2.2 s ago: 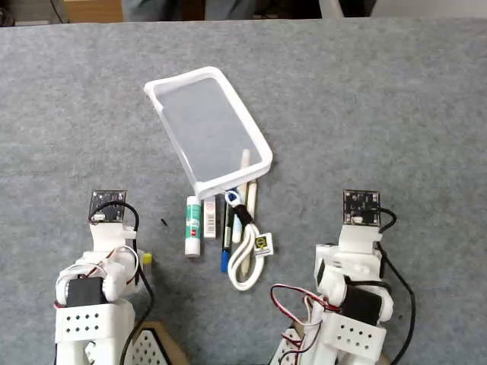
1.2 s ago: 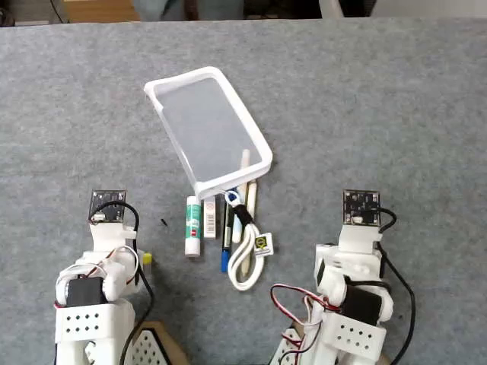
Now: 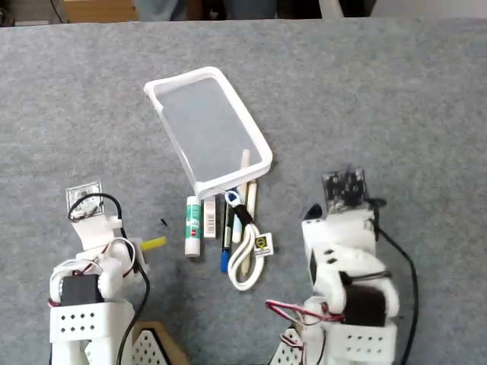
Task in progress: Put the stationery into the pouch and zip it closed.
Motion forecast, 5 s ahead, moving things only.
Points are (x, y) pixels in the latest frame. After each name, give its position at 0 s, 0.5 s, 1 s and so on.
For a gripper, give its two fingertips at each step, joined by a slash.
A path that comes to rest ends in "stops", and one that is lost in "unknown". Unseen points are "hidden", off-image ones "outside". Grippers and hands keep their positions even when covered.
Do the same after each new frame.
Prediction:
white mesh zipper pouch: (208, 131) (208, 131) (208, 131) (208, 131) (208, 131) (208, 131) (208, 131) (208, 131) (209, 138) (209, 155) (209, 161)
left gripper: (165, 241)/(128, 265) (159, 235)/(107, 268) (151, 236)/(101, 269) (145, 236)/(97, 270) (145, 236)/(97, 270) (145, 236)/(97, 270) (145, 236)/(97, 270) (145, 236)/(97, 270) (144, 236)/(96, 268) (142, 235)/(91, 264) (158, 213)/(96, 237)
right gripper: (316, 205)/(323, 205) (269, 199)/(283, 195) (249, 209)/(266, 200) (233, 216)/(253, 205) (234, 217)/(253, 207) (234, 218)/(253, 209) (235, 218)/(250, 211) (235, 218)/(244, 212) (229, 210)/(240, 204) (218, 190)/(231, 182) (215, 192)/(229, 182)

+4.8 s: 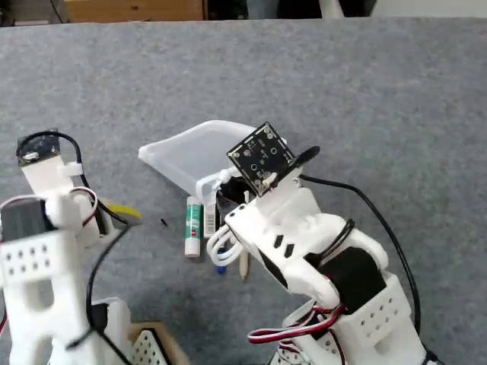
white mesh zipper pouch: (211, 160) (206, 162) (204, 163) (203, 162) (199, 159) (203, 160) (203, 158) (206, 155) (205, 156) (201, 158) (200, 160)
left gripper: (140, 217)/(82, 243) (184, 206)/(117, 228) (204, 202)/(135, 224) (206, 201)/(140, 222) (202, 200)/(143, 214) (200, 196)/(142, 211) (201, 182)/(142, 201) (204, 180)/(146, 196) (190, 181)/(149, 193) (166, 186)/(150, 191) (156, 188)/(151, 190)
right gripper: (218, 190)/(232, 181) (210, 194)/(225, 184) (208, 196)/(223, 186) (209, 196)/(224, 186) (212, 194)/(226, 185) (212, 193)/(226, 184) (212, 193)/(227, 184) (212, 193)/(227, 184) (215, 193)/(229, 183) (218, 193)/(232, 182) (230, 191)/(244, 180)

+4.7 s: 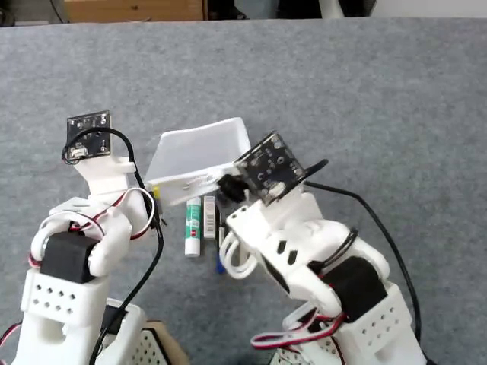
white mesh zipper pouch: (199, 159) (200, 160) (200, 162) (201, 163) (201, 164) (201, 167) (200, 169) (200, 173) (200, 178) (206, 182) (206, 182)
right gripper: (220, 192)/(234, 182) (237, 190)/(250, 180) (253, 188)/(267, 178) (257, 193)/(270, 182) (255, 221)/(293, 185) (242, 214)/(278, 173) (230, 207)/(263, 161) (220, 204)/(245, 165) (213, 208)/(224, 192) (213, 210)/(221, 199) (212, 210)/(220, 200)

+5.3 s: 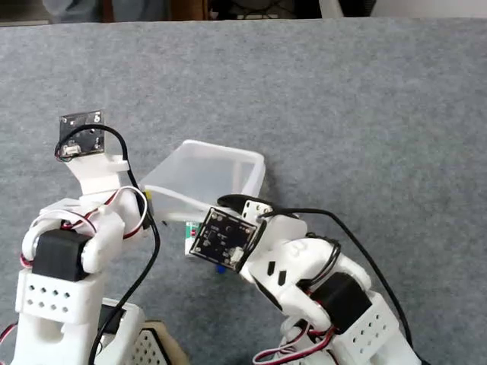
white mesh zipper pouch: (205, 182) (202, 183) (205, 186) (197, 187) (185, 198) (181, 196) (174, 200) (171, 202) (157, 192) (161, 189) (159, 186)
pastel pink and blue pen: (236, 207) (234, 212) (236, 215) hidden (234, 218) hidden (234, 218) stops
left gripper: (149, 192)/(144, 193) (151, 188)/(145, 189) (153, 186)/(148, 187) (147, 183)/(142, 186) (138, 203)/(132, 205) (131, 216)/(125, 219) (120, 228)/(114, 230) (117, 229)/(111, 231) (106, 224)/(100, 227) (115, 210)/(109, 213) (118, 200)/(112, 204)
right gripper: (211, 211)/(218, 201) (208, 212)/(216, 202) (208, 212)/(217, 200) (206, 214)/(215, 199) (205, 221)/(214, 204) (226, 227)/(240, 199) (248, 238)/(284, 192) (270, 240)/(334, 187) (313, 218)/(391, 195) (305, 213)/(379, 190) (291, 207)/(355, 186)

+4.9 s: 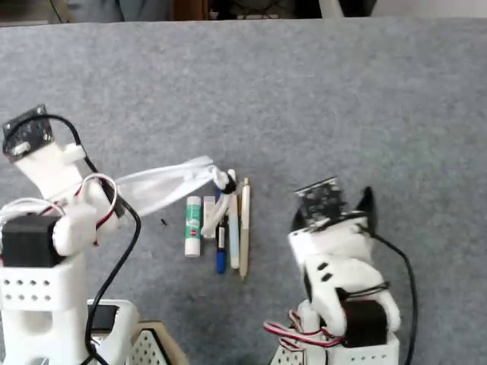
white mesh zipper pouch: (164, 186) (139, 187) (137, 194) (140, 188) (134, 176) (130, 169) (132, 170) stops
beige pen: (244, 227) (244, 227) (244, 227) (244, 227) (244, 227) (244, 227) (244, 227) (244, 227) (244, 230) (243, 235) (244, 240)
left gripper: (122, 198)/(116, 202) (101, 206)/(96, 210) (105, 220)/(100, 224) (105, 207)/(100, 210) (98, 194)/(93, 198) (94, 188)/(88, 192) stops
right gripper: (299, 209)/(369, 187) (258, 199)/(299, 184) (246, 195)/(270, 186) (238, 191)/(260, 185) (235, 191)/(258, 186) (235, 192)/(258, 187) (236, 194)/(258, 190) (237, 195)/(259, 193) (238, 197)/(260, 196) (239, 199)/(260, 199) (238, 206)/(259, 204)

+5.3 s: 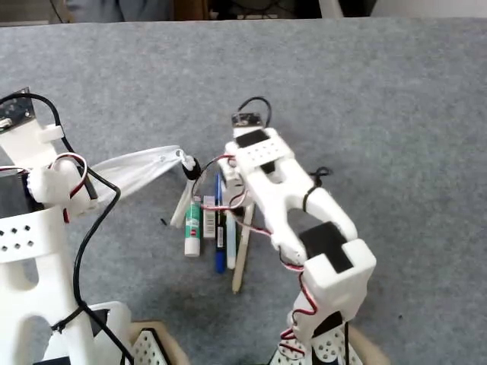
beige pen: (244, 243) (244, 243) (245, 221) (246, 199) (191, 148) (114, 144) (106, 157) (109, 167) (109, 167) (112, 173) (115, 183)
right gripper: (237, 211)/(259, 208) (231, 219)/(253, 210) (233, 193)/(251, 187) (235, 167)/(248, 164) (174, 139)/(192, 126) (86, 139)/(103, 117) (81, 153)/(97, 130) (81, 160)/(98, 138) (77, 160)/(94, 140) (88, 155)/(105, 130) (106, 145)/(125, 111)

